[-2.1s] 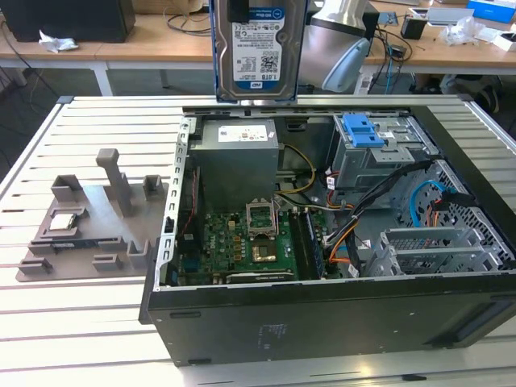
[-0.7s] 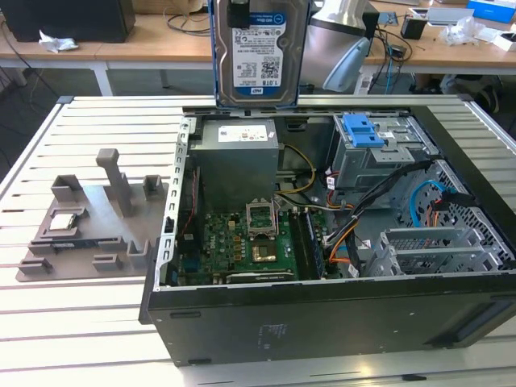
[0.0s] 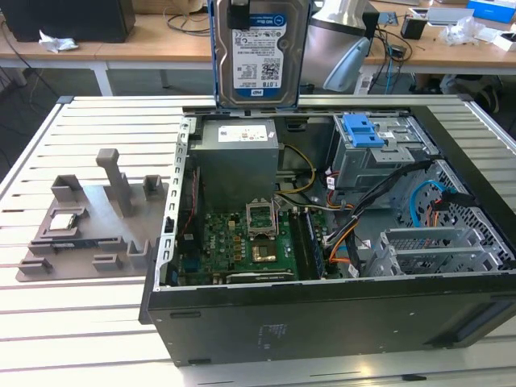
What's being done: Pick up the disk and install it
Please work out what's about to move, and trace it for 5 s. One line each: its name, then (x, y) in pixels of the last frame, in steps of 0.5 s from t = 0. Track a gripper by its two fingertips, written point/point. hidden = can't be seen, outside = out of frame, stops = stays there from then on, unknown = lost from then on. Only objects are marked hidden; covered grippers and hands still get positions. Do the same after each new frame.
hard drive in blue caddy: (260, 45) (260, 46) (260, 49) (260, 53) (261, 55) (261, 56) (262, 58) (262, 59) (262, 61) stops
black robot gripper: (239, 28)/(239, 23) (239, 29)/(239, 24) (239, 32)/(239, 26) (239, 36)/(239, 30) (239, 38)/(240, 31) (239, 40)/(240, 33) (239, 41)/(240, 35) (240, 43)/(240, 36) (240, 44)/(241, 38) stops

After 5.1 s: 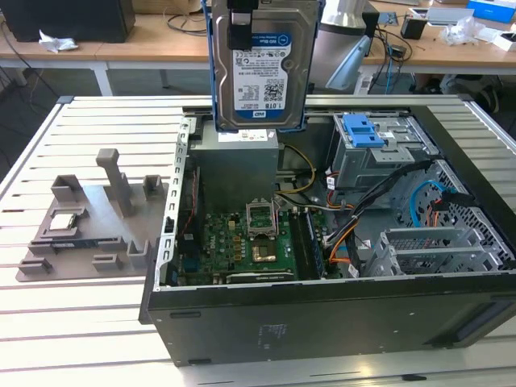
hard drive in blue caddy: (263, 65) (263, 66) (263, 68) (264, 70) (264, 75) (265, 81) (266, 84) (266, 88) (267, 92) (267, 95) (268, 100)
black robot gripper: (240, 48)/(241, 41) (240, 50)/(241, 43) (240, 52)/(241, 45) (240, 54)/(241, 47) (241, 60)/(241, 53) (241, 67)/(242, 59) (241, 71)/(242, 63) (242, 75)/(242, 67) (242, 80)/(243, 71) (242, 84)/(243, 75) (242, 89)/(243, 80)

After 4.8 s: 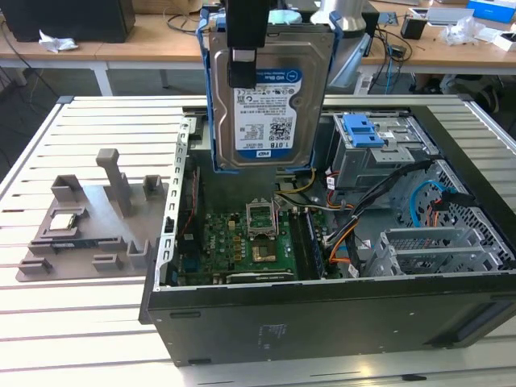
hard drive in blue caddy: (268, 98) (269, 104) (275, 111) (294, 117) (301, 119) (304, 120) (306, 121) (309, 123) (315, 125) (320, 127) (327, 128)
black robot gripper: (242, 86)/(243, 77) (242, 93)/(243, 84) (248, 100)/(249, 91) (268, 106)/(267, 97) (274, 108)/(272, 98) (278, 109)/(276, 99) (281, 110)/(279, 101) (284, 112)/(282, 102) (289, 115)/(287, 104) (295, 117)/(292, 106) (302, 118)/(299, 108)

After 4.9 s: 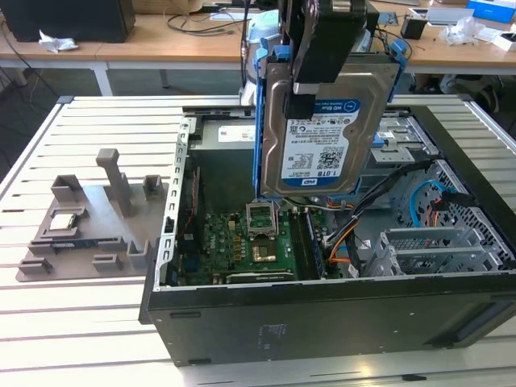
hard drive in blue caddy: (324, 127) (338, 130) (351, 133) (358, 134) (369, 135) (380, 135) (387, 136) (393, 137) (398, 138) (402, 139) (410, 140)
black robot gripper: (299, 118)/(296, 107) (314, 120)/(310, 110) (329, 123)/(324, 112) (337, 124)/(331, 114) (349, 125)/(342, 115) (362, 126)/(354, 115) (368, 127)/(360, 116) (376, 127)/(367, 117) (382, 128)/(372, 117) (386, 128)/(377, 118) (395, 130)/(385, 120)

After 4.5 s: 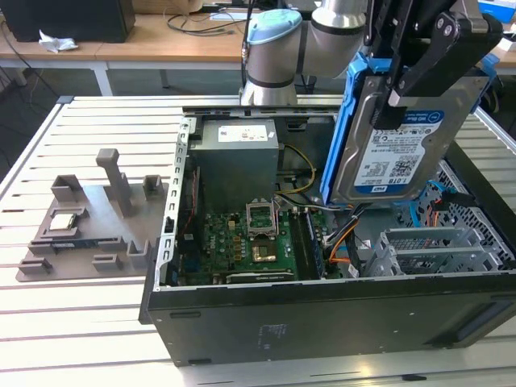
hard drive in blue caddy: (402, 139) (410, 140) (418, 142) (426, 144) (433, 147) (439, 151) (444, 156) (449, 160) (456, 164) (465, 165) (474, 167)
black robot gripper: (386, 128)/(377, 118) (395, 130)/(385, 120) (404, 133)/(393, 122) (413, 135)/(401, 125) (420, 139)/(408, 128) (427, 143)/(414, 132) (433, 148)/(420, 137) (439, 153)/(426, 141) (447, 156)/(433, 145) (457, 159)/(443, 147) (468, 161)/(452, 149)

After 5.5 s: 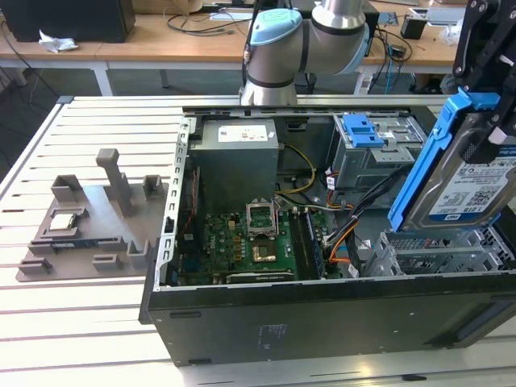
hard drive in blue caddy: (483, 168) (487, 172) (487, 176) (485, 180) (485, 180) (485, 181) (481, 183) (478, 185) (478, 189) (477, 194) (475, 199)
black robot gripper: (478, 163)/(462, 151) (482, 167)/(465, 155) (481, 171)/(464, 159) (477, 176)/(461, 164) (477, 176)/(461, 164) (476, 176)/(460, 164) (471, 178)/(456, 166) (468, 181)/(452, 168) (467, 185)/(452, 173) (464, 190)/(449, 178) (459, 196)/(444, 184)

